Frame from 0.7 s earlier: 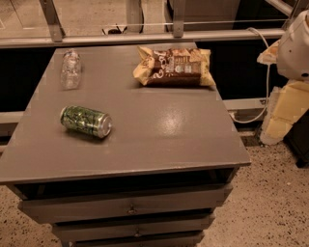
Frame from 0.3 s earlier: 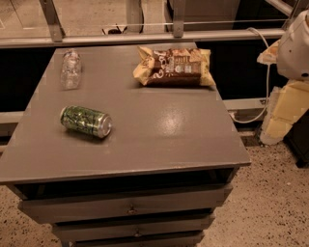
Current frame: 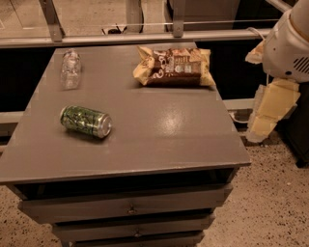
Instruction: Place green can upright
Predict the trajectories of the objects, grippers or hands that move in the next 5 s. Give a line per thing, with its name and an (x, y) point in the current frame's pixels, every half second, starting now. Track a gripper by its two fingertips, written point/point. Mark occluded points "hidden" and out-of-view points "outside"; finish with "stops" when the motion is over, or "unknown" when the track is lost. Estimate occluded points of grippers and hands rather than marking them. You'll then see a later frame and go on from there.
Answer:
green soda can: (86, 122) (86, 122) (86, 122) (86, 122) (86, 122) (86, 122) (86, 122) (86, 122) (86, 122) (86, 119) (87, 111)
robot gripper: (253, 139)/(248, 58) (206, 134)/(210, 56) (172, 132)/(180, 57) (144, 133)/(155, 59) (112, 134)/(124, 62) (82, 136)/(96, 67) (62, 138)/(76, 74) (65, 138)/(77, 87) (68, 138)/(77, 100) (71, 135)/(78, 107) (71, 125)/(80, 100)

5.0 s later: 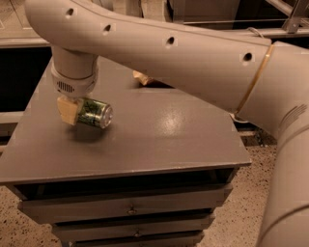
green soda can: (87, 111) (91, 99) (98, 93) (113, 88) (127, 89) (132, 93) (129, 96) (127, 100) (127, 102) (127, 104) (128, 104)
robot gripper: (71, 125)/(80, 100) (74, 109)/(84, 85) (81, 97)/(91, 76) (97, 91)/(105, 70) (113, 93)/(120, 71) (119, 97)/(125, 74) (117, 99)/(123, 77) (115, 102)/(121, 80) (115, 104)/(121, 83) (115, 105)/(122, 85) (116, 112)/(125, 88)

